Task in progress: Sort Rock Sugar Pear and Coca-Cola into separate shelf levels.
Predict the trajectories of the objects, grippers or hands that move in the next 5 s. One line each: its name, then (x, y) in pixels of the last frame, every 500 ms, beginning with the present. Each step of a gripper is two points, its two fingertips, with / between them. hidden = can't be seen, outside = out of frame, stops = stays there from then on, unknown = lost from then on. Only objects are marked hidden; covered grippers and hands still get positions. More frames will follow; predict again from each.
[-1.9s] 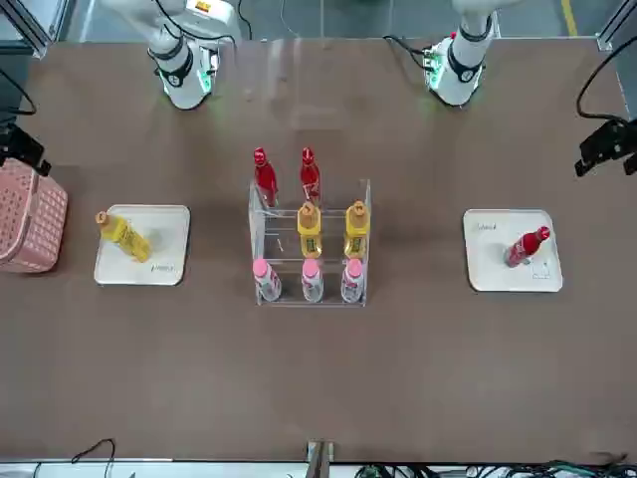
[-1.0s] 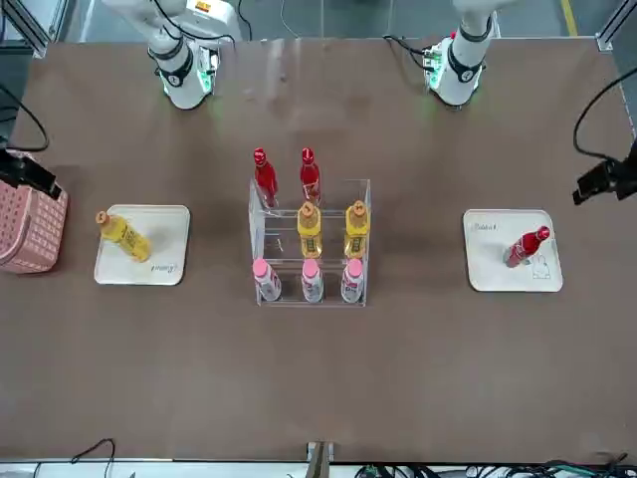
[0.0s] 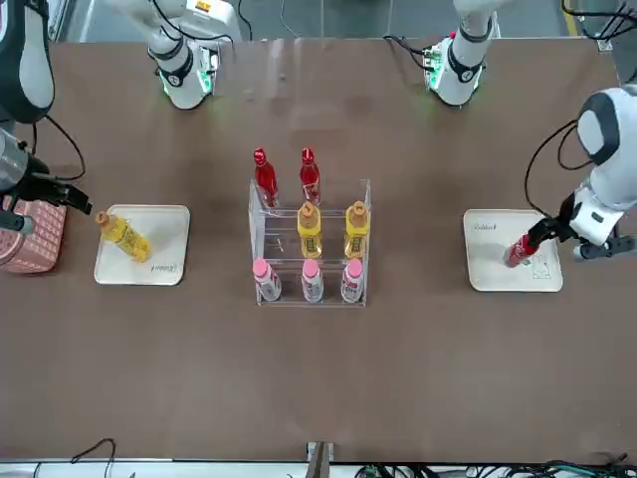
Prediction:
red Coca-Cola bottle: (524, 248) (524, 248) (524, 248) (527, 248) (535, 229) (506, 210) (456, 188) (407, 166) (382, 175) (365, 183) (362, 189)
left gripper: (90, 211)/(86, 204) (98, 209)/(94, 202) (106, 210)/(102, 203) (111, 216)/(108, 209) (114, 221)/(110, 213) (116, 220)/(111, 213) (117, 221)/(111, 213) (117, 221)/(111, 213) (115, 221)/(110, 212) (112, 219)/(108, 210) (109, 215)/(106, 203)
right gripper: (530, 241)/(535, 231) (532, 240)/(536, 230) (535, 238)/(539, 228) (538, 237)/(542, 227) (553, 214)/(559, 209) (521, 191)/(530, 190) (466, 168)/(477, 166) (412, 145)/(424, 142) (383, 155)/(395, 155) (363, 164)/(375, 165) (358, 171)/(370, 172)

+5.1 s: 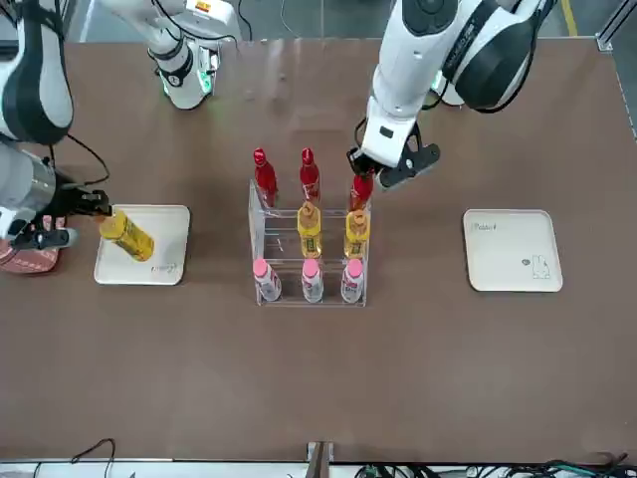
yellow pear drink bottle: (125, 234) (140, 219) (187, 216) (229, 212) (247, 204) (256, 207) (251, 214) (250, 220) (257, 228) (259, 231) (263, 232)
red Coca-Cola bottle: (361, 190) (359, 184) (360, 182) (360, 180) (361, 177) (364, 179) (364, 181) (361, 182) (356, 186) stops
left gripper: (108, 214)/(105, 202) (115, 191)/(121, 182) (167, 188)/(174, 180) (213, 183)/(222, 177) (231, 179)/(240, 172) (242, 181)/(250, 173) (238, 190)/(244, 181) (238, 198)/(244, 189) (249, 208)/(253, 199) (252, 215)/(256, 207) (258, 218)/(261, 210)
right gripper: (357, 172)/(369, 173) (353, 164)/(365, 166) (354, 160)/(366, 162) (354, 157)/(366, 159) (354, 153)/(366, 156) (357, 155)/(369, 157) (359, 159)/(371, 161) (355, 160)/(367, 162) (350, 166)/(362, 169) (346, 172)/(358, 175) (346, 172)/(359, 175)

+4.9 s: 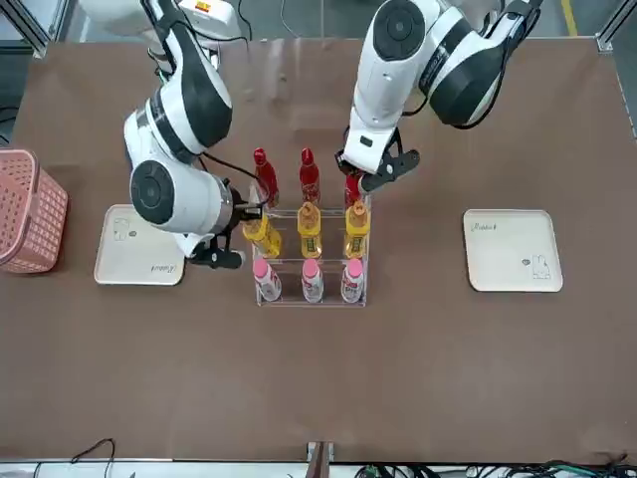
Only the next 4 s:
left gripper: (257, 218)/(260, 210) (263, 219)/(266, 209) (244, 222)/(246, 210) (226, 225)/(226, 210) (125, 233)/(123, 215) (71, 198)/(41, 189) (65, 176)/(17, 173) (69, 180)/(22, 176) (74, 184)/(27, 180)
right gripper: (346, 172)/(358, 175) (345, 170)/(360, 174) (382, 182)/(395, 181) (419, 193)/(429, 187) (492, 200)/(500, 201) (547, 197)/(554, 200) (566, 183)/(582, 184) (568, 168)/(600, 166) (570, 153)/(618, 148)

